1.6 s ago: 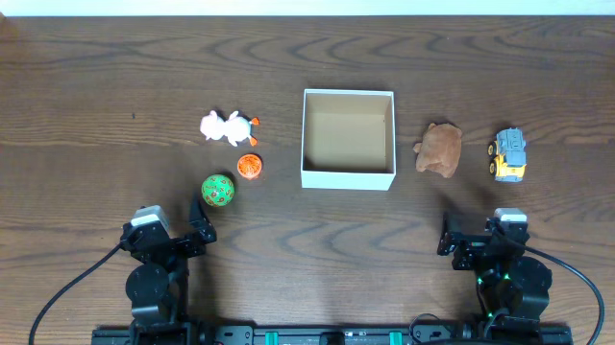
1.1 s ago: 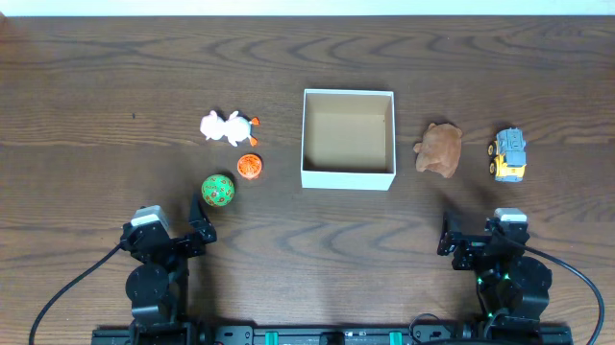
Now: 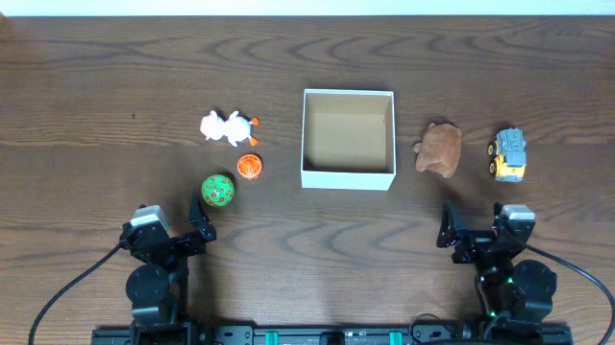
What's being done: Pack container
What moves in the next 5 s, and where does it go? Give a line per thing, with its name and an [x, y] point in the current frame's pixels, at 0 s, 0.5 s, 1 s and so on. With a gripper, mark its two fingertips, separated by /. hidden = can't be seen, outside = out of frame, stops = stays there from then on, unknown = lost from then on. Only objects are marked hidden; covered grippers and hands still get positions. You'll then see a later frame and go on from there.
brown plush animal: [439, 149] [439, 149] [439, 149] [439, 149] [440, 151] [439, 148] [413, 120] [356, 104] [326, 131] stops
left gripper: [195, 195]/[142, 205] [194, 184]/[160, 173] [192, 174]/[179, 141] [191, 166]/[179, 132] stops
right gripper: [447, 202]/[498, 203] [446, 169]/[475, 188] [446, 136]/[453, 173] [437, 99]/[438, 134] [431, 119]/[446, 137] [428, 140]/[456, 142] [407, 111]/[423, 125] [351, 99]/[362, 119] [312, 132]/[340, 134] [307, 135]/[343, 137] [382, 88]/[393, 114]

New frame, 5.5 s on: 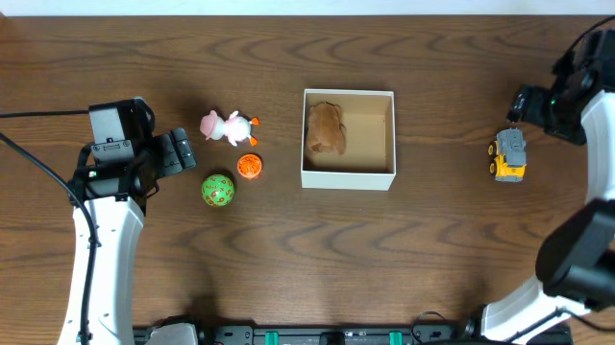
yellow and grey toy truck: [508, 154] [508, 154] [482, 131] [455, 107] [396, 109] [364, 119] [364, 123] [363, 126] stops
left gripper: [190, 165]/[179, 130] [190, 165]/[179, 130] [190, 165]/[179, 130] [190, 165]/[179, 130] [190, 165]/[179, 130] [190, 165]/[179, 130] [190, 165]/[179, 130] [190, 165]/[179, 130] [190, 165]/[179, 130] [207, 171]/[198, 137] [217, 162]/[211, 128]
right gripper: [512, 116]/[542, 127] [494, 144]/[528, 149] [469, 117]/[491, 134] [444, 91]/[455, 118] [382, 94]/[393, 123] [347, 110]/[363, 134] [346, 122]/[366, 140] [345, 133]/[370, 145] [413, 92]/[425, 115] [480, 92]/[503, 117] [491, 113]/[529, 134]

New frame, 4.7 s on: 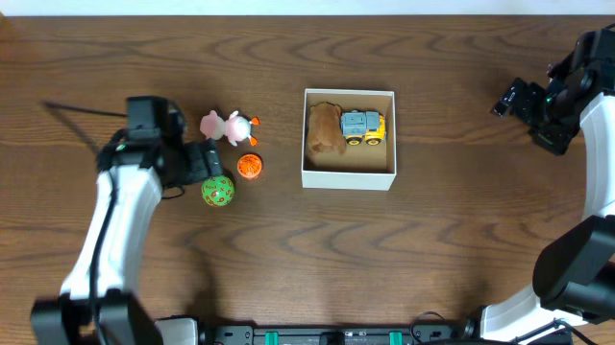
pink and white toy duck: [229, 127] [229, 127] [229, 127] [234, 127] [266, 126] [315, 144] [334, 158] [331, 163] stops
left gripper: [218, 175]/[210, 142] [217, 152]/[211, 119] [215, 134]/[212, 104] [221, 133]/[220, 111] [253, 134]/[255, 105] [302, 151]/[306, 127] [321, 164]/[327, 144] [325, 165]/[328, 140] [297, 167]/[281, 145] [244, 179]/[201, 180] [239, 189]/[198, 194]
right gripper: [495, 112]/[531, 133] [488, 113]/[527, 135] [483, 114]/[522, 137] stops

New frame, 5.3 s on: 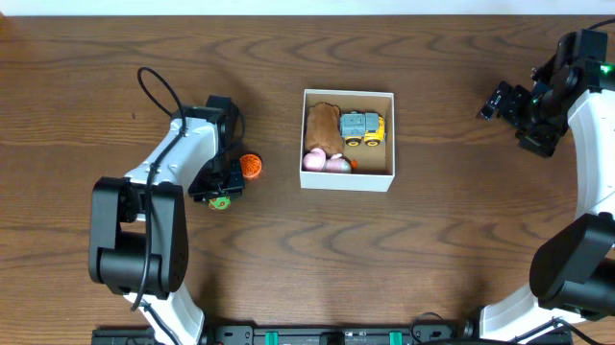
green patterned ball: [219, 194] [269, 138] [339, 122] hidden [372, 165] [364, 161] stops
small round orange toy: [249, 166] [249, 166] hidden [249, 166] [249, 166] [249, 166] [249, 166] [249, 166] [247, 168] [243, 131] hidden
left gripper: [235, 194]/[203, 197] [282, 142]/[255, 135] [354, 149]/[337, 121] [377, 172]/[352, 157] [367, 161]/[336, 149] [274, 133]/[239, 128] [266, 157]/[229, 157] [263, 163]/[234, 163] [260, 166]/[234, 164] [271, 131]/[245, 130] [363, 143]/[339, 133]

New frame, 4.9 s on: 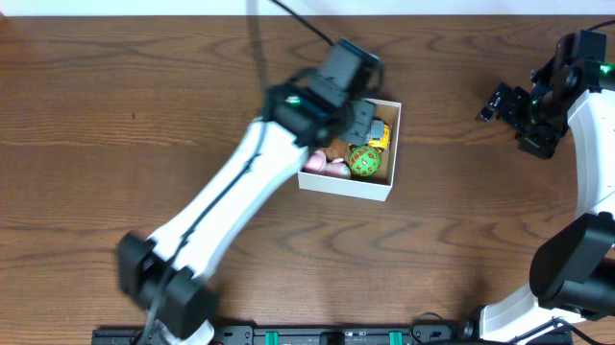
left gripper: [362, 140]/[339, 130] [364, 160]/[339, 149] [295, 108]/[258, 93] [175, 94]/[91, 104] [143, 98]/[46, 119] [143, 98]/[46, 119] [143, 98]/[46, 119] [143, 98]/[46, 119] [143, 98]/[46, 119] [143, 98]/[46, 119] [129, 102]/[35, 130]
right gripper: [479, 118]/[518, 141] [479, 119]/[518, 141] [449, 100]/[471, 116] [416, 107]/[440, 145] [410, 114]/[435, 158] [473, 92]/[548, 91] [473, 186]/[536, 187] [461, 196]/[520, 195] [450, 206]/[504, 203] stops

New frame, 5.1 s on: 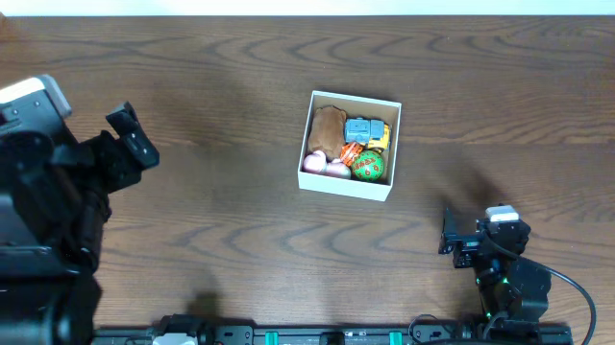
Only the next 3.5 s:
left gripper: [126, 103]/[33, 132] [151, 133]/[71, 157] [177, 163]/[110, 182] [198, 188]/[142, 202] [201, 192]/[148, 204] stops

